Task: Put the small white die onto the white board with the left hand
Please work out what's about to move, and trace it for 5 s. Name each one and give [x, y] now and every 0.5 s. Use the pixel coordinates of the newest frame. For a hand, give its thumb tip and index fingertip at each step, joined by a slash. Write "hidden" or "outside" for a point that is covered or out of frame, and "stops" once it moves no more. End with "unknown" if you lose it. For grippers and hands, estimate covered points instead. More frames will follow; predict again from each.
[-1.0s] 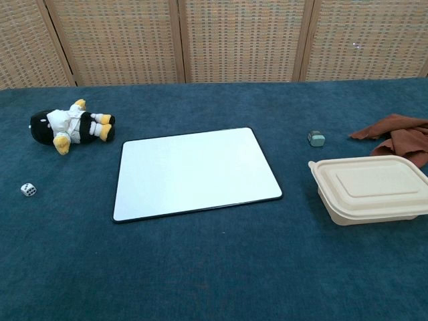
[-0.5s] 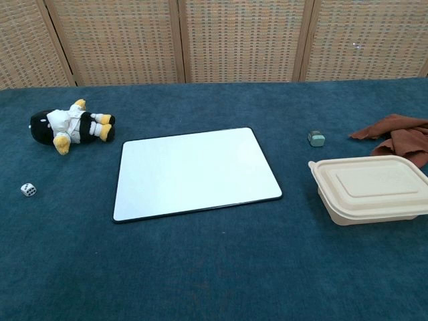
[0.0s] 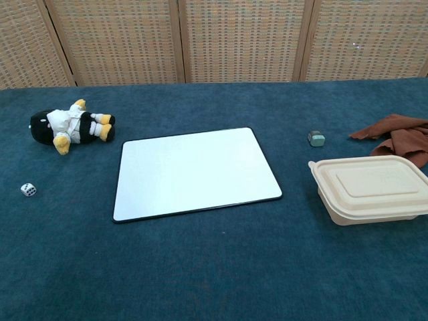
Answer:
small white die: [28, 190] [28, 190] [28, 190] [28, 190] [28, 190] [28, 190] [28, 190] [28, 190] [37, 168] [80, 130] [114, 117]
five-fingered robot hand: outside outside outside [3, 184]/[26, 159] [15, 193]/[37, 170] [19, 194]/[37, 175] [23, 195]/[36, 181] [23, 195]/[31, 184] [33, 173]/[40, 161] [77, 136]/[83, 122] [107, 117]/[118, 103]

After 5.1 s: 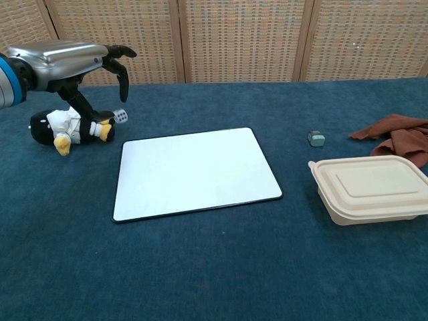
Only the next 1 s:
small white die: [120, 116] [136, 161] [136, 157]
five-fingered robot hand: [112, 114]/[124, 100] [80, 119]/[106, 79] outside

